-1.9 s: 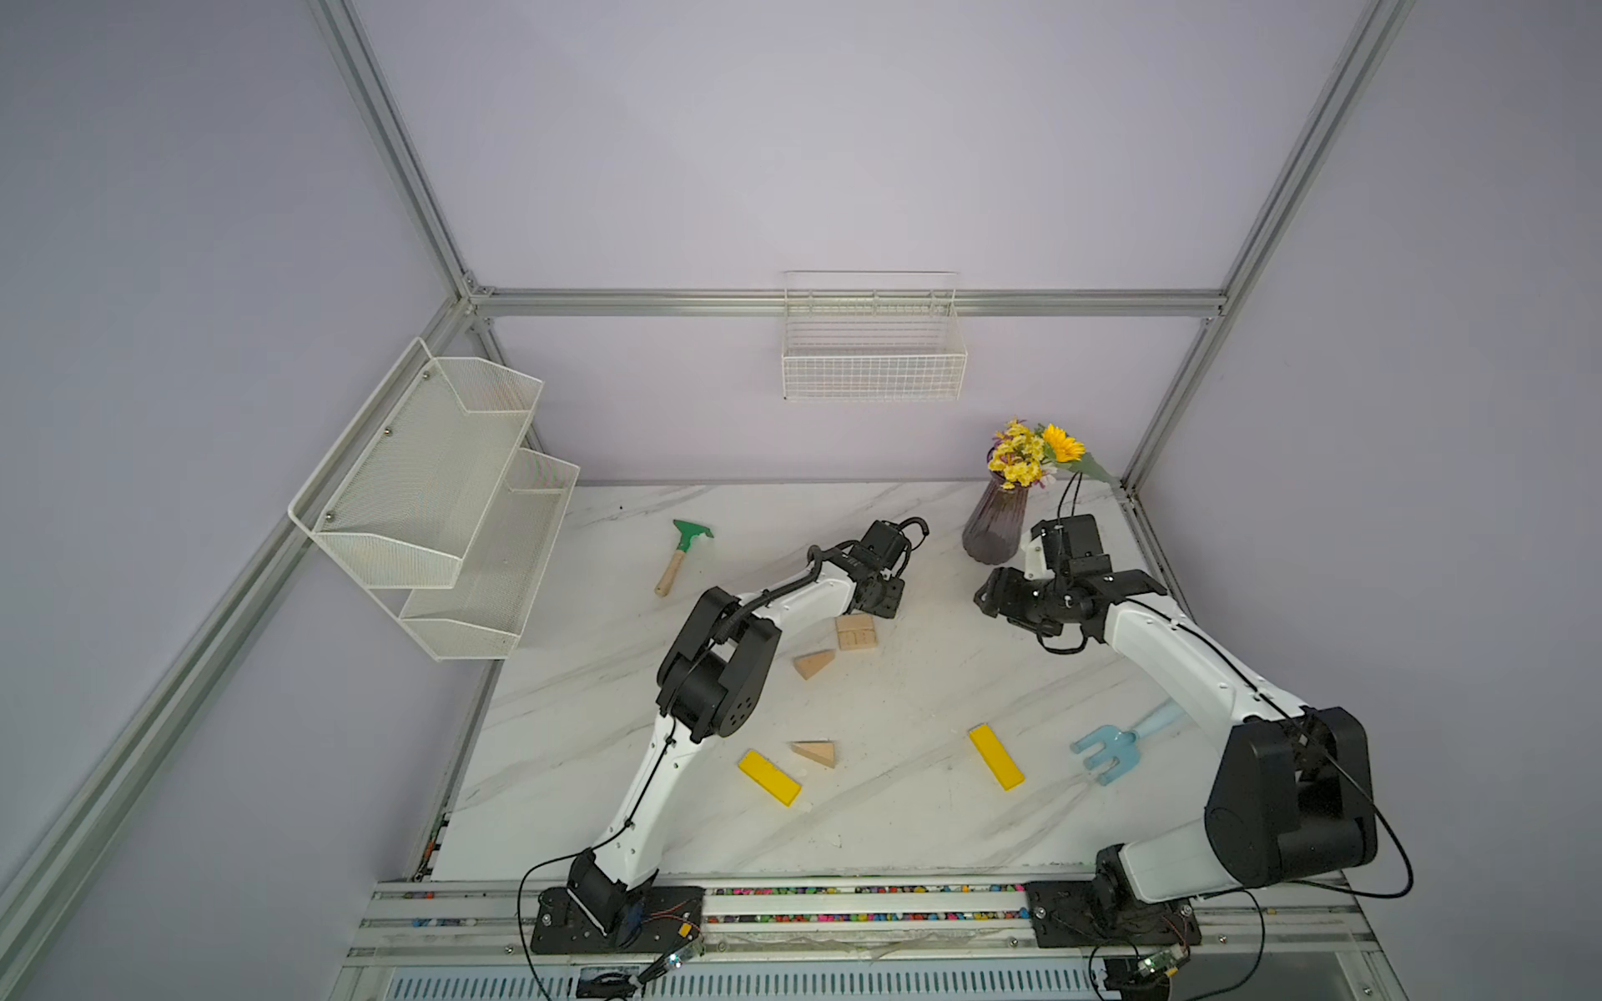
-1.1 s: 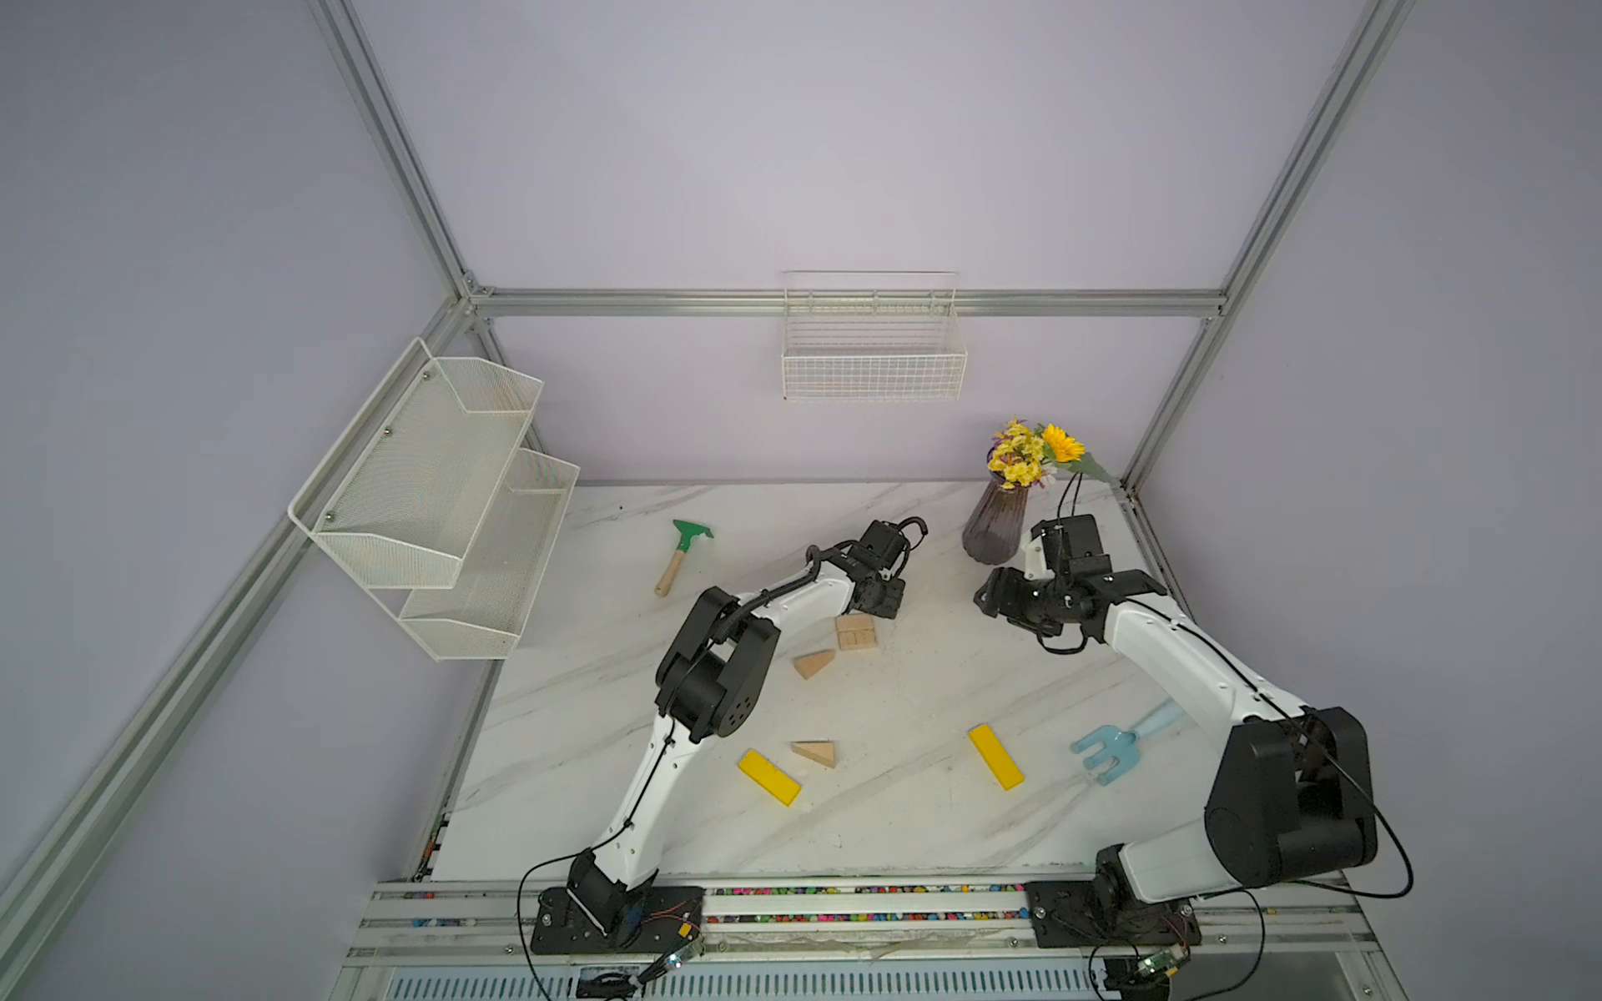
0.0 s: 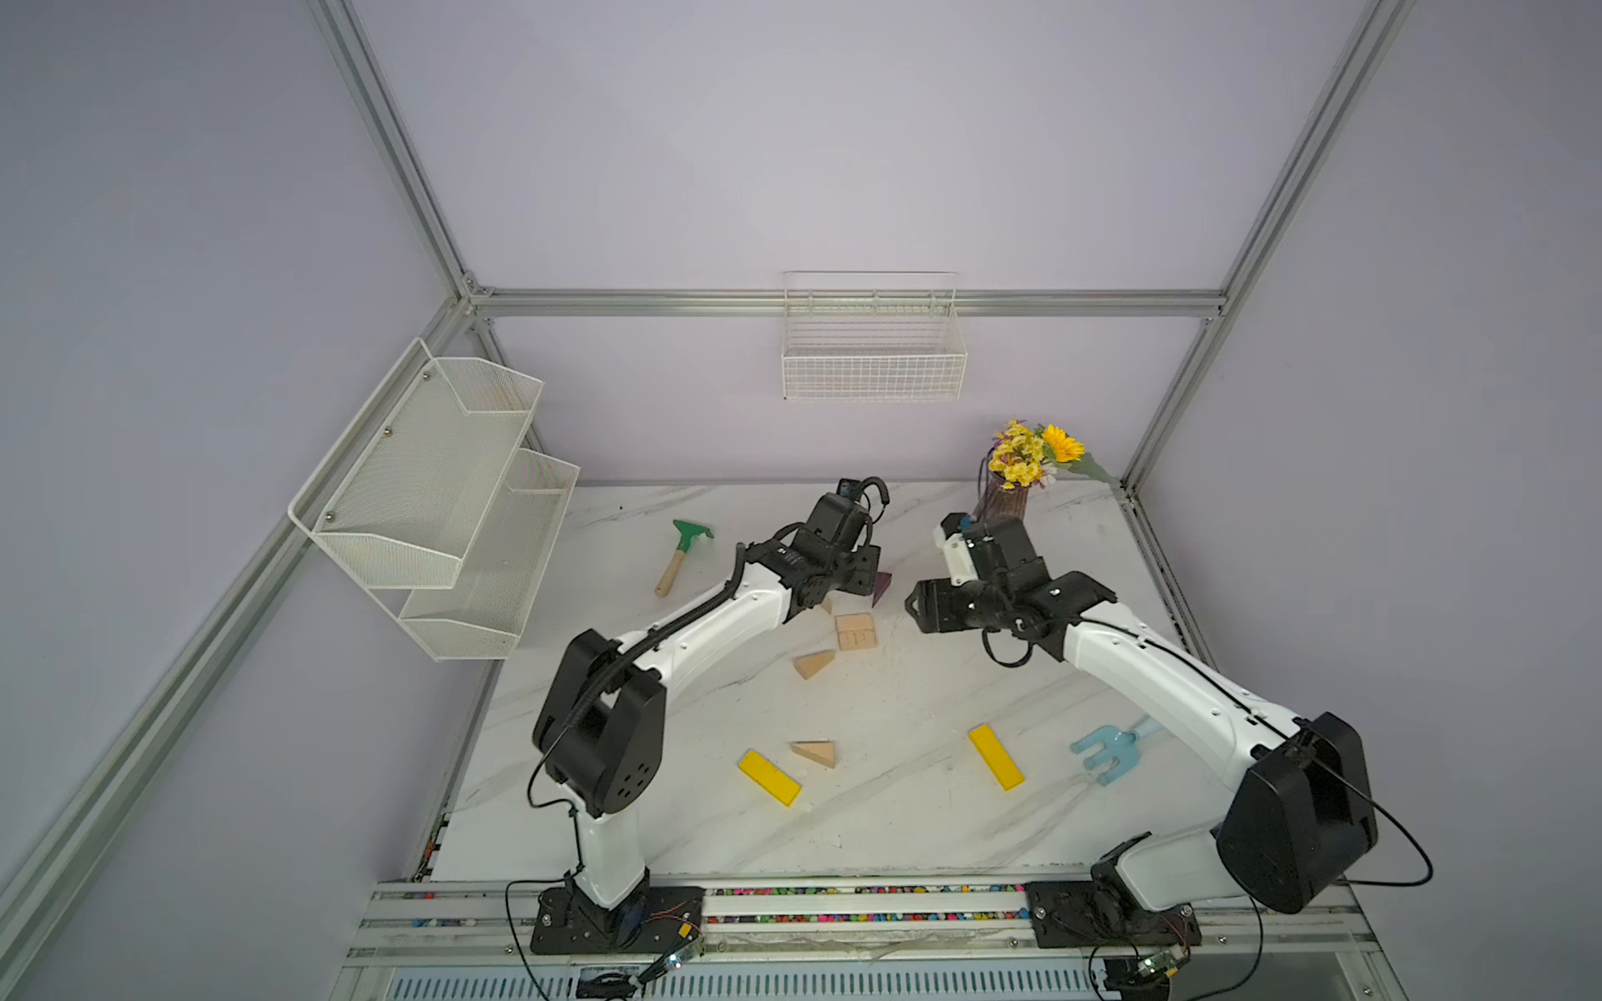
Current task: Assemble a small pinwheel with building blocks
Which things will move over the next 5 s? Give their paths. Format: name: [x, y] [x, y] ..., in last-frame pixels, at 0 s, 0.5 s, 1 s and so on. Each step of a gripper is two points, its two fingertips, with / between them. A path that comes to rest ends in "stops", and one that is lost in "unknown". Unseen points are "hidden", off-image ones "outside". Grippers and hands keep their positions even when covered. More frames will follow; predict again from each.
plain wooden wedge block: [816, 751] [816, 751] [818, 746] [861, 708] hidden [916, 651] stops
robot's left gripper: [836, 555]/[872, 562] [679, 621]/[729, 614] [665, 651]/[714, 640] [669, 657]/[718, 645] [679, 657]/[727, 645] [693, 643]/[740, 631] [698, 641]/[745, 629] stops
robot's right gripper: [905, 606]/[941, 602] [805, 753]/[833, 726] [820, 759]/[832, 745] [864, 721]/[875, 712] [915, 668]/[926, 660] [909, 669]/[932, 652] [919, 663]/[945, 647] [919, 660]/[933, 652] [917, 659]/[932, 650] [913, 654]/[926, 647] [907, 659]/[919, 651]

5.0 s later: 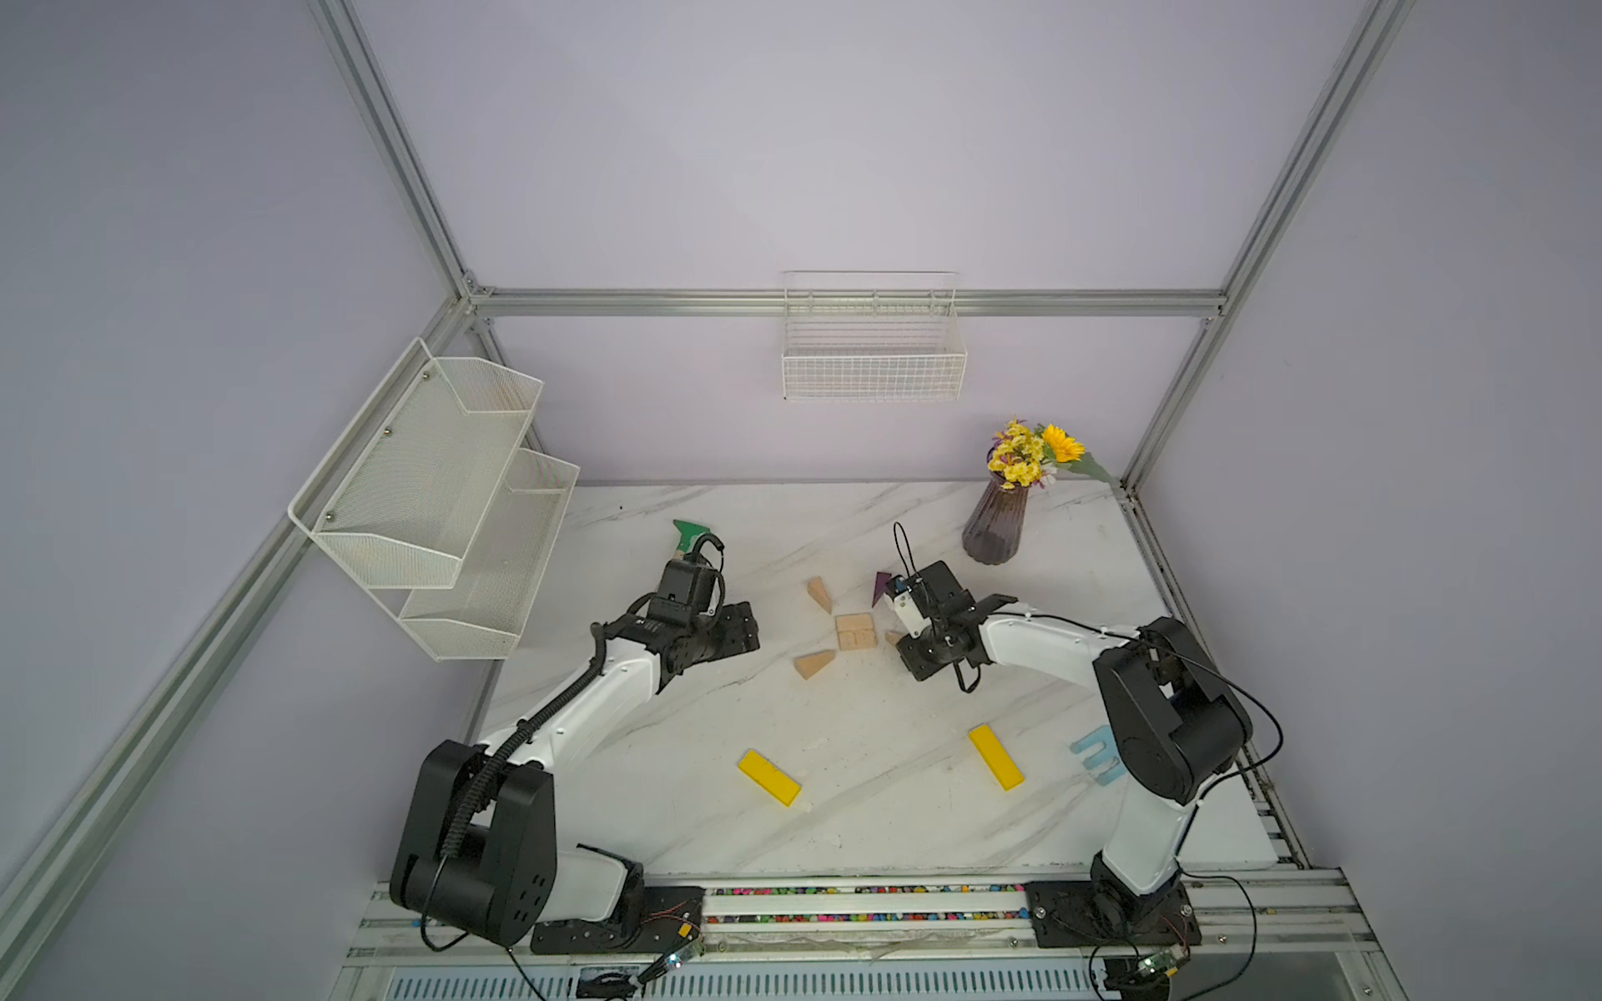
robot's right gripper: [907, 658]/[919, 650] [906, 666]/[927, 652] [909, 663]/[935, 647] [910, 660]/[937, 645] [894, 631]/[917, 619] [896, 625]/[908, 621] [894, 628]/[905, 623] [893, 631]/[905, 626] [919, 632]/[945, 630] [946, 718]/[981, 723] [959, 732]/[1002, 740]

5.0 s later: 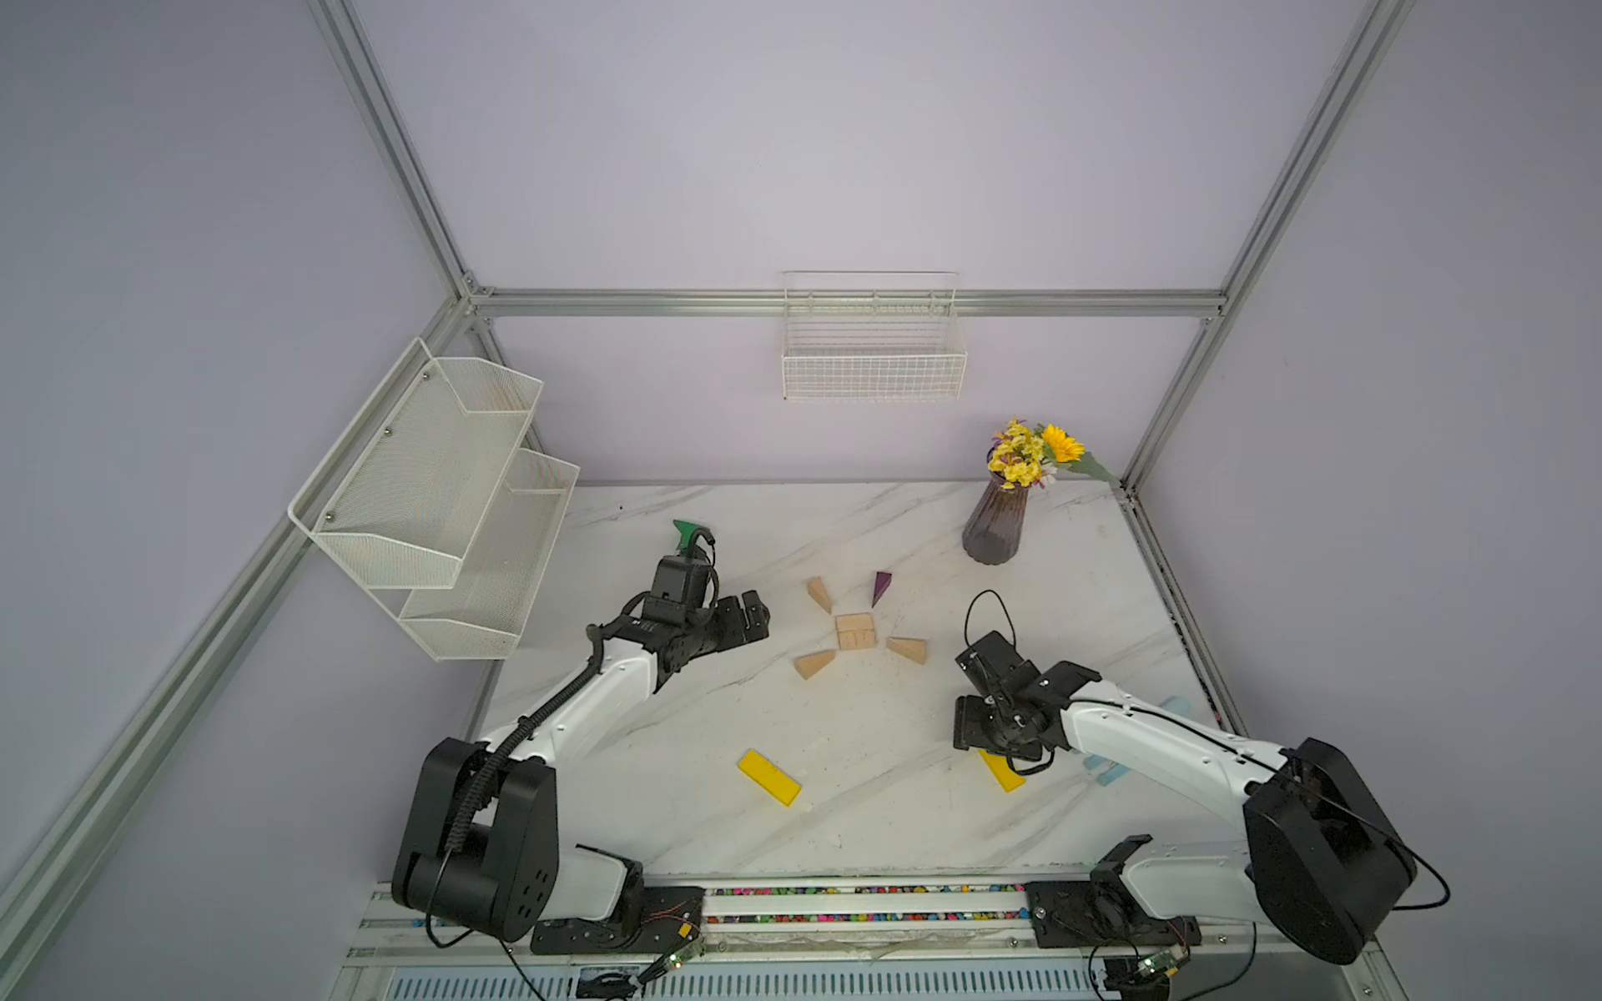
yellow rectangular block: [996, 756] [951, 771] [871, 698] [866, 698] [864, 698] [864, 698] [868, 681] stops
robot's left gripper: [714, 631]/[768, 614] [698, 624]/[755, 612] [672, 620]/[730, 607] [670, 630]/[728, 617] stops
robot's right gripper: [959, 733]/[1003, 741] [939, 750]/[958, 752] [858, 681]/[878, 681] [852, 674]/[872, 673] [850, 670]/[875, 668] [855, 699]/[873, 697] [860, 678]/[877, 678] [855, 673]/[872, 673] [849, 673]/[874, 674] [844, 667]/[871, 667] [843, 659]/[871, 659]

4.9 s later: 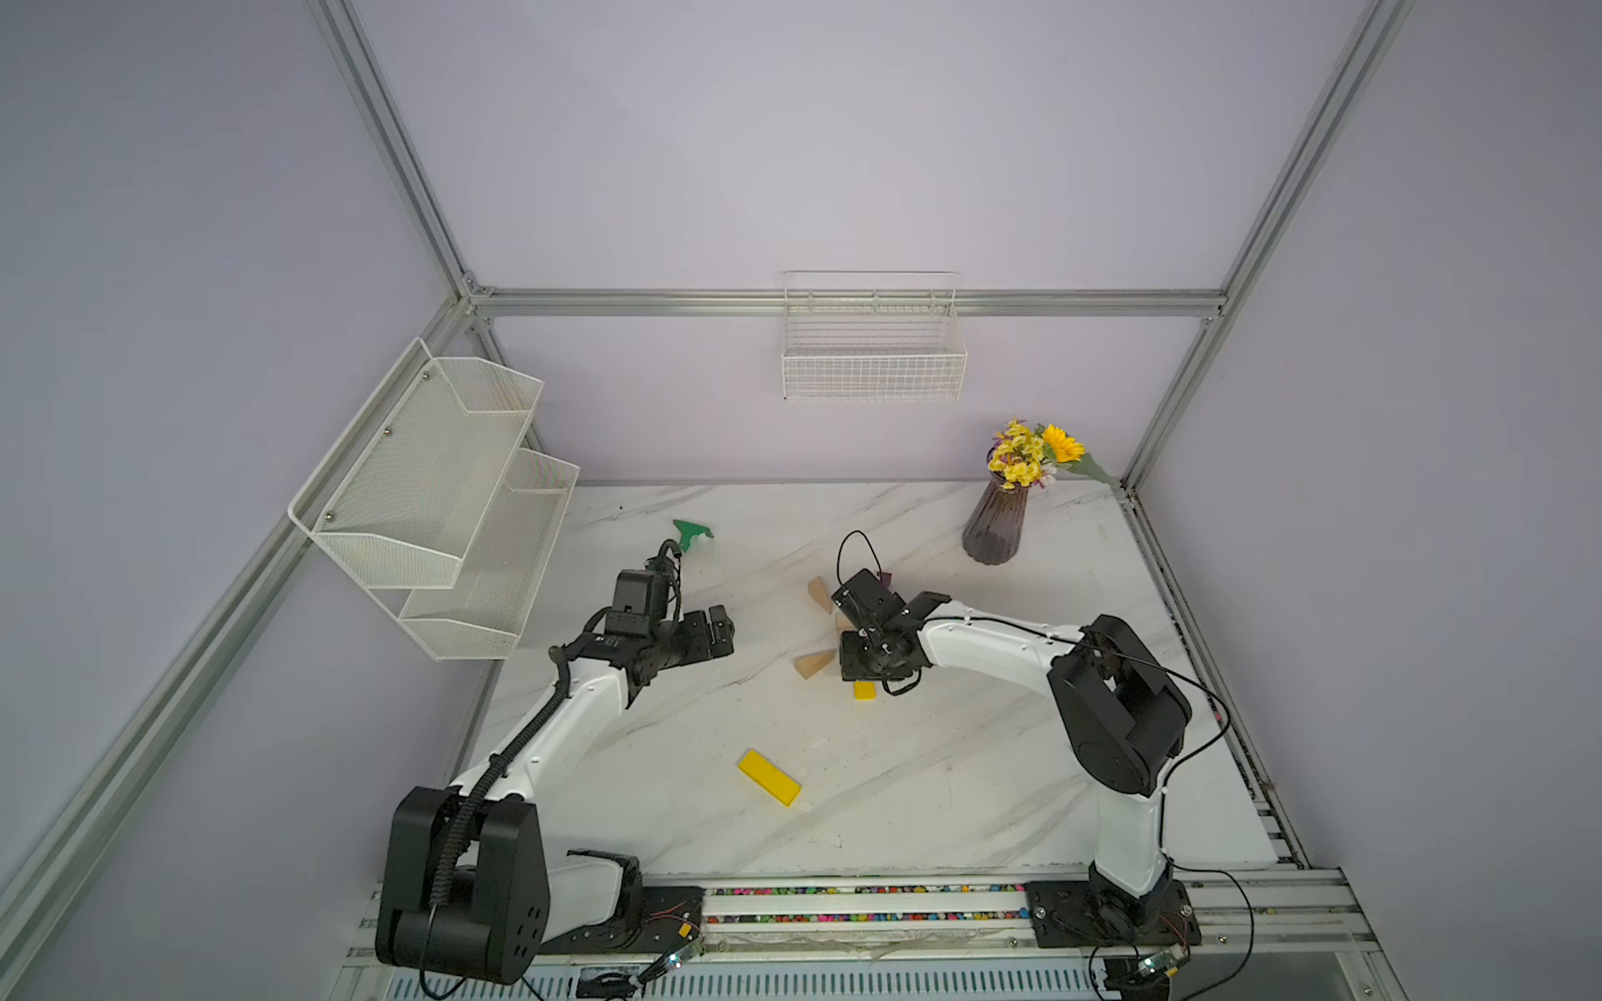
yellow rectangular block: [768, 776] [768, 776] [769, 776] [771, 778] [793, 778] [845, 755] [866, 744] [868, 733] stops
robot's left gripper: [675, 641]/[732, 628] [644, 637]/[700, 613] [620, 670]/[671, 635] [625, 677]/[676, 641] [626, 675]/[677, 640] [634, 676]/[683, 642] stops
robot's right gripper: [845, 666]/[871, 666] [783, 691]/[812, 679] [749, 778]/[773, 755] [754, 784]/[772, 765] [777, 770]/[793, 759] [860, 745]/[878, 745] [851, 729]/[877, 731] [861, 717]/[879, 719] stops

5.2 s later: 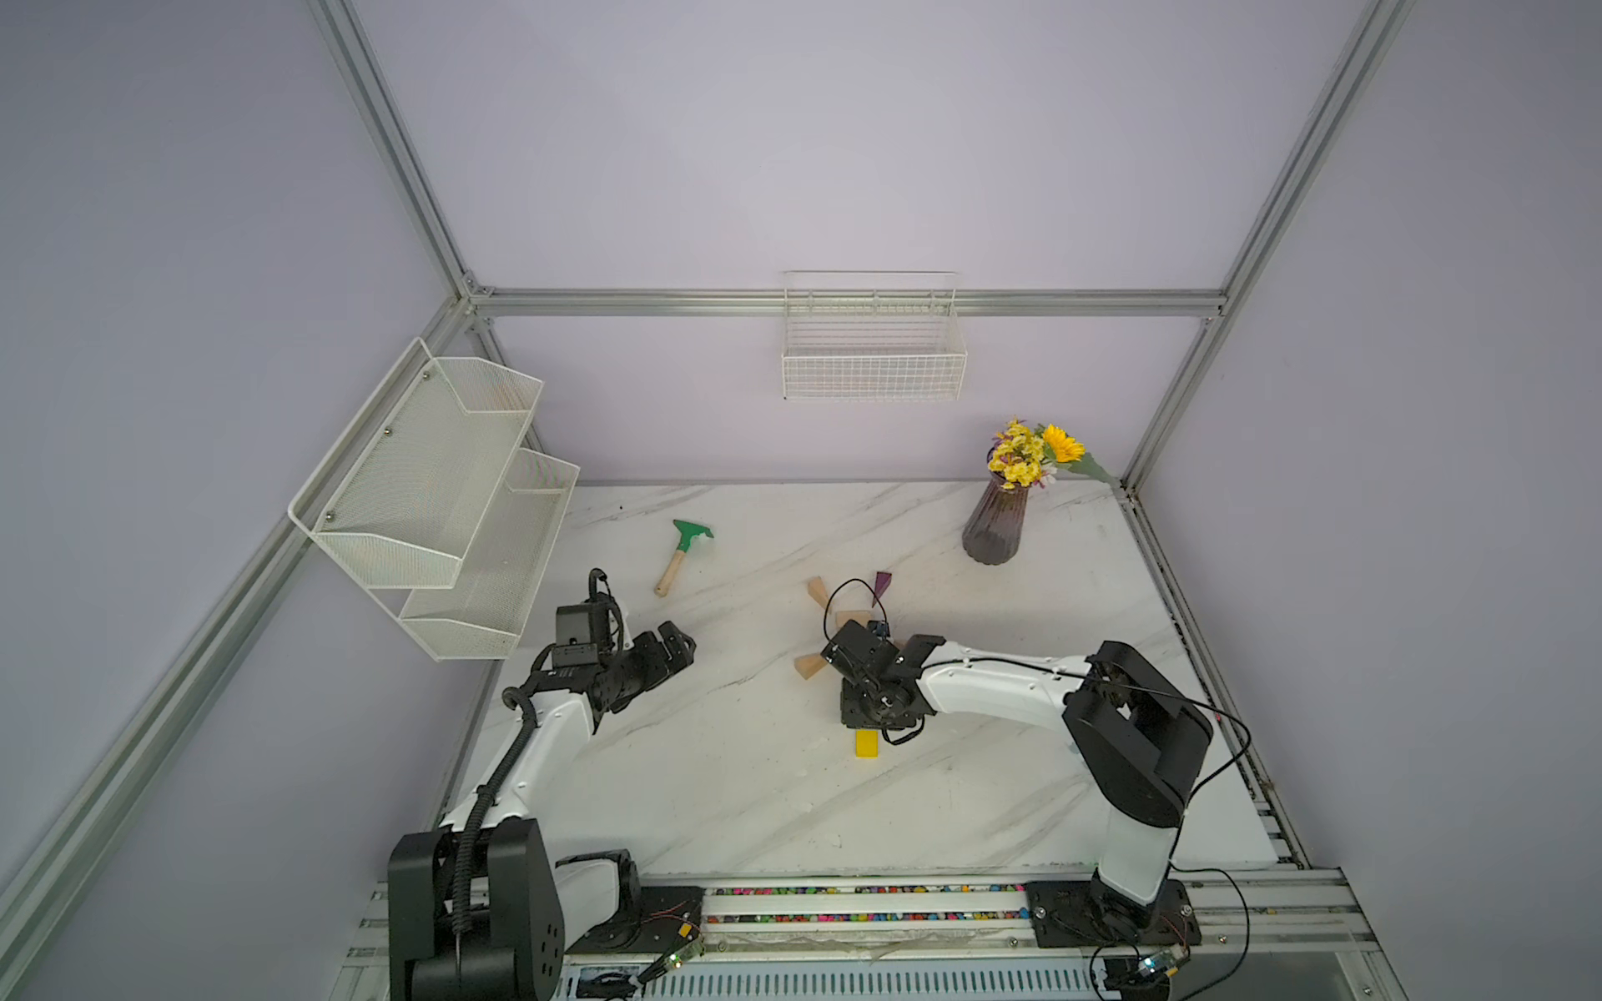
robot's left gripper: [646, 677]/[693, 644] [646, 677]/[693, 644] [646, 677]/[693, 644] [647, 677]/[694, 645] [647, 677]/[694, 645] [648, 681]/[694, 648] [648, 681]/[694, 648] [648, 681]/[694, 648] [642, 643]/[690, 612] [637, 625]/[687, 600] [604, 628]/[664, 614]
robot's right gripper: [854, 711]/[876, 712] [854, 711]/[875, 712] [854, 711]/[875, 712] [847, 702]/[877, 703] [856, 766]/[857, 766] [868, 772]/[868, 772] [870, 759]/[870, 759] [868, 750]/[870, 749] [895, 611]/[903, 612] [893, 629]/[904, 630] [982, 544]/[1019, 554]

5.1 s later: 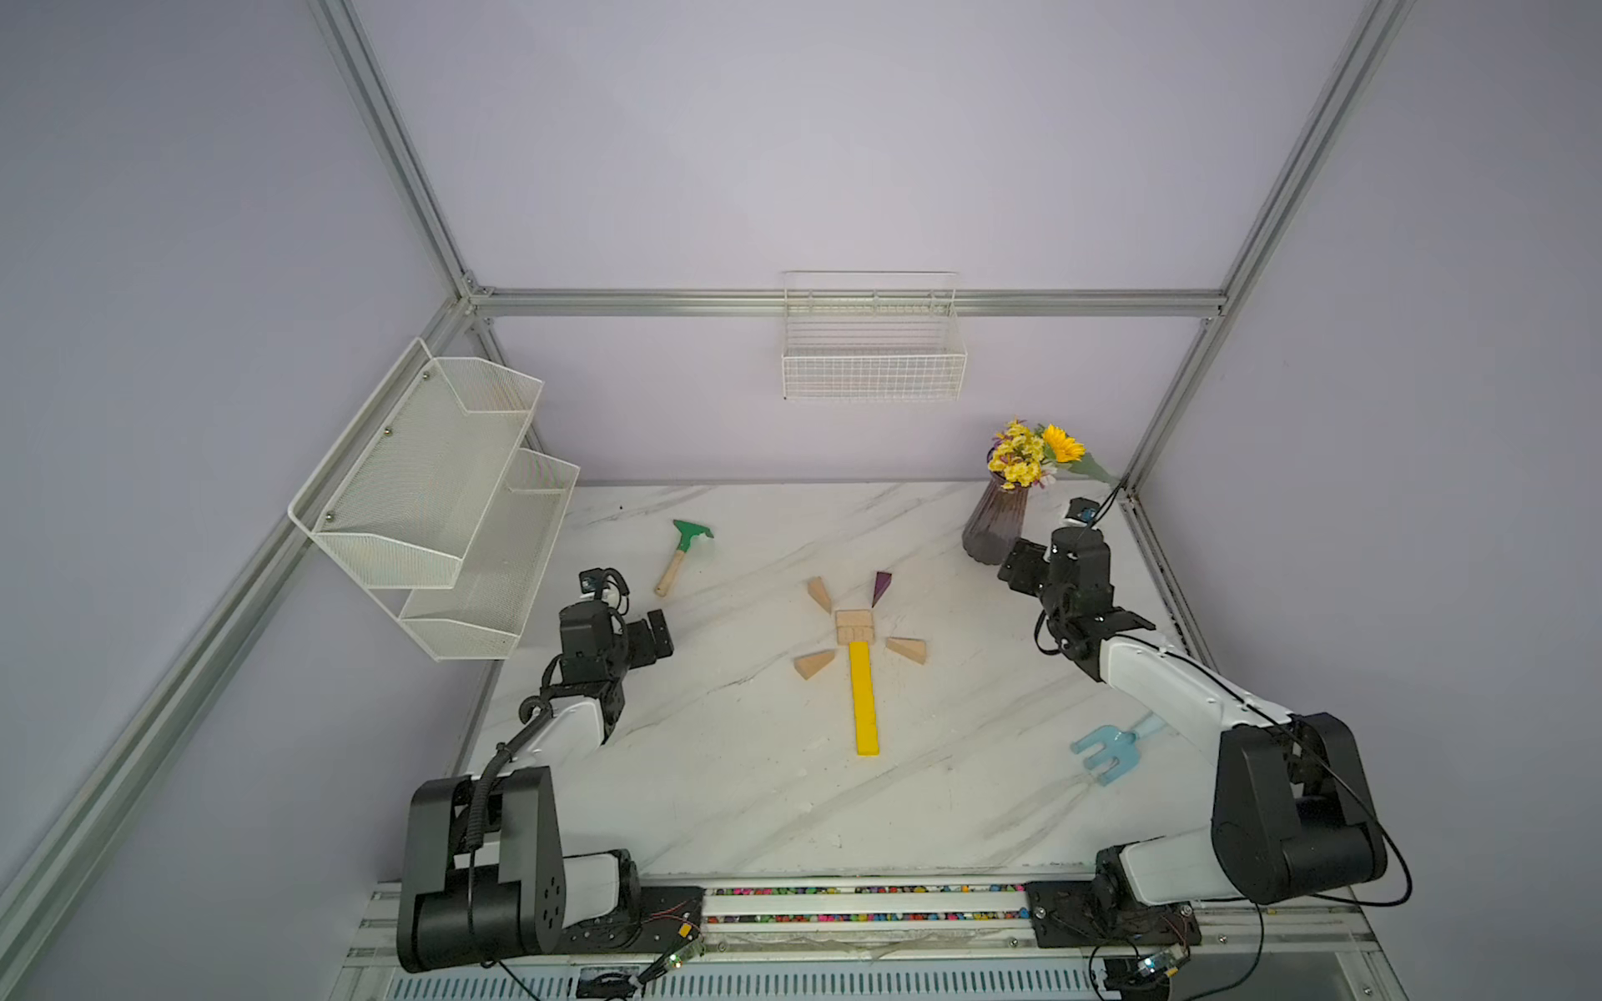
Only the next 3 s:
robot's right gripper: [1007, 543]/[1054, 557] [1046, 572]/[1103, 589] [1041, 564]/[1099, 578] [1051, 569]/[1109, 584] stops

